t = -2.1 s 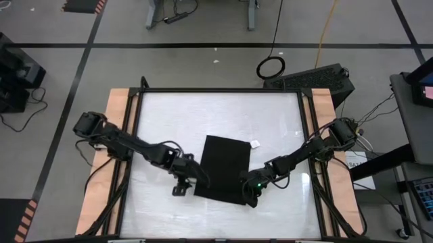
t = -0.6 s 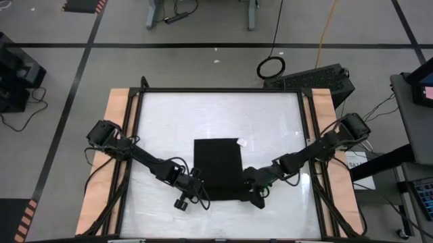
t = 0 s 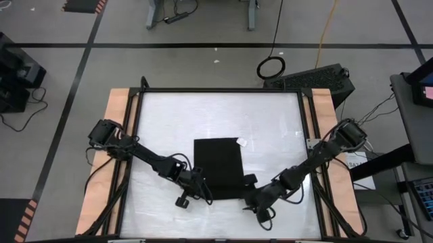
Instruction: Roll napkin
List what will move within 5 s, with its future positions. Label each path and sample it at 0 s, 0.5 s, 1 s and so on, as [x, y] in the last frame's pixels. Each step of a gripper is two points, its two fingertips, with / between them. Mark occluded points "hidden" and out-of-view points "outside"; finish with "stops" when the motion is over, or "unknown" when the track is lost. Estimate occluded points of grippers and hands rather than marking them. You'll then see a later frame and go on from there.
black napkin: [219, 169] [217, 168] [215, 170] [218, 174] [221, 178] [220, 175] stops
robot's left gripper: [199, 194]/[199, 195] [198, 197]/[198, 197] [197, 198]/[197, 198] [193, 206]/[193, 206] [197, 198]/[197, 198] [194, 197]/[194, 198] [194, 195]/[194, 199] [195, 199]/[192, 205] [195, 197]/[193, 203] [196, 199]/[193, 205] [199, 196]/[194, 205]
robot's right gripper: [243, 209]/[240, 200] [241, 196]/[239, 187] [241, 193]/[239, 187] [240, 205]/[240, 205] [243, 207]/[243, 206] [240, 201]/[240, 201] [242, 201]/[242, 201] [240, 200]/[240, 200] stops

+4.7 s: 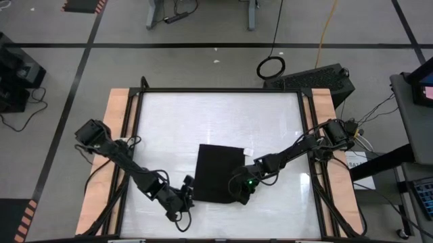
black napkin: [219, 174] [219, 173] [222, 176] [222, 179] [219, 178] [214, 177] [213, 178] [211, 179] [211, 187] [212, 193] [212, 194]
robot's left gripper: [198, 199]/[195, 205] [200, 195]/[196, 202] [199, 198]/[199, 199] [200, 202]/[200, 202] [201, 199]/[201, 199] [197, 202]/[197, 202] [195, 202]/[195, 203] [197, 203]/[197, 203] [192, 207]/[192, 208] [185, 216]/[185, 216] [185, 211]/[184, 214]
robot's right gripper: [238, 200]/[238, 200] [237, 200]/[237, 200] [235, 204]/[235, 201] [246, 214]/[243, 203] [241, 214]/[240, 203] [237, 204]/[237, 194] [235, 205]/[235, 190] [237, 199]/[236, 190] [237, 209]/[237, 208] [234, 218]/[234, 217] [235, 215]/[235, 215]

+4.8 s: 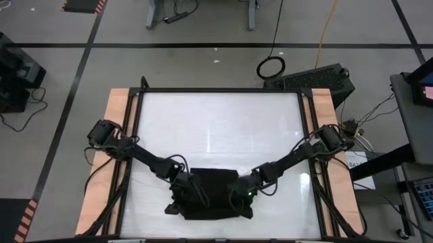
robot's left gripper: [185, 215]/[184, 216] [187, 207]/[185, 211] [185, 200]/[183, 206] [189, 210]/[181, 222] [191, 206]/[185, 219] [191, 209]/[190, 211] [189, 211]/[189, 212] [188, 213]/[188, 214] [188, 213]/[188, 214] [189, 215]/[189, 215] [188, 218]/[188, 218]
robot's right gripper: [235, 215]/[235, 214] [235, 214]/[235, 214] [235, 213]/[235, 213] [235, 213]/[235, 213] [234, 213]/[234, 212] [234, 212]/[234, 211] [239, 219]/[236, 208] [237, 218]/[234, 206] [235, 221]/[232, 209] [235, 216]/[232, 205] [231, 213]/[230, 208]

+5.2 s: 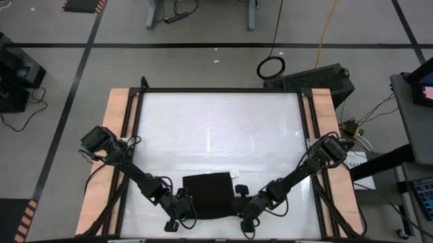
black napkin: [210, 196] [208, 198] [207, 197] [206, 195] [206, 193] [206, 191] [206, 191] [206, 193] [208, 194] [210, 191] [213, 178]
robot's left gripper: [187, 218]/[186, 219] [181, 224]/[180, 225] [182, 219]/[182, 220] [182, 217]/[181, 221] [186, 209]/[183, 217] [193, 212]/[188, 220] [191, 209]/[187, 217] [190, 208]/[186, 215] [191, 206]/[187, 213] [191, 203]/[187, 210] [197, 186]/[194, 193]
robot's right gripper: [231, 214]/[231, 213] [227, 217]/[227, 216] [229, 213]/[229, 213] [230, 206]/[230, 206] [228, 201]/[228, 201] [226, 198]/[227, 198] [226, 199]/[228, 198] [226, 200]/[226, 194] [227, 205]/[223, 197] [224, 196]/[222, 188] [230, 186]/[230, 178]

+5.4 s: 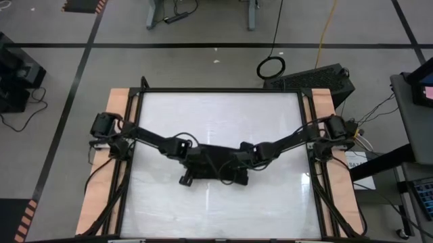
robot's left gripper: [198, 171]/[196, 177] [200, 169]/[197, 175] [200, 169]/[197, 175] [198, 169]/[195, 175] [197, 169]/[194, 175] [197, 169]/[194, 175] [199, 168]/[196, 174] [200, 165]/[196, 175] [195, 160]/[191, 171] [194, 164]/[190, 175] [194, 160]/[193, 167]
robot's right gripper: [236, 170]/[238, 163] [238, 162]/[239, 154] [238, 182]/[236, 173] [236, 179]/[234, 170] [237, 176]/[235, 164] [239, 175]/[237, 168] [237, 171]/[237, 170] [238, 174]/[238, 174] stops

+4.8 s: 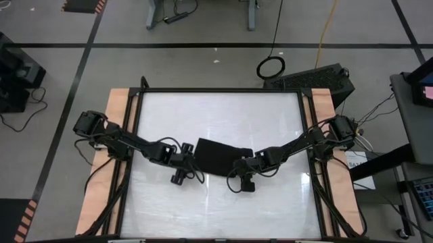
black napkin: [218, 159] [214, 165] [217, 176] [217, 179] [216, 178] [215, 178] [215, 178] [213, 176] [211, 172] stops
robot's left gripper: [195, 160]/[191, 170] [192, 170]/[192, 171] [189, 186]/[189, 186] [192, 184]/[192, 185] [192, 184]/[192, 184] [192, 183]/[192, 183] [191, 183]/[191, 183] [191, 183]/[191, 183] [192, 183]/[192, 185] [193, 182]/[192, 187] [196, 182]/[192, 189]
robot's right gripper: [238, 175]/[238, 174] [238, 176]/[238, 176] [241, 190]/[241, 189] [243, 194]/[243, 193] [244, 195]/[244, 190] [244, 204]/[240, 196] [237, 204]/[233, 196] [235, 195]/[232, 187] [233, 187]/[231, 179] stops

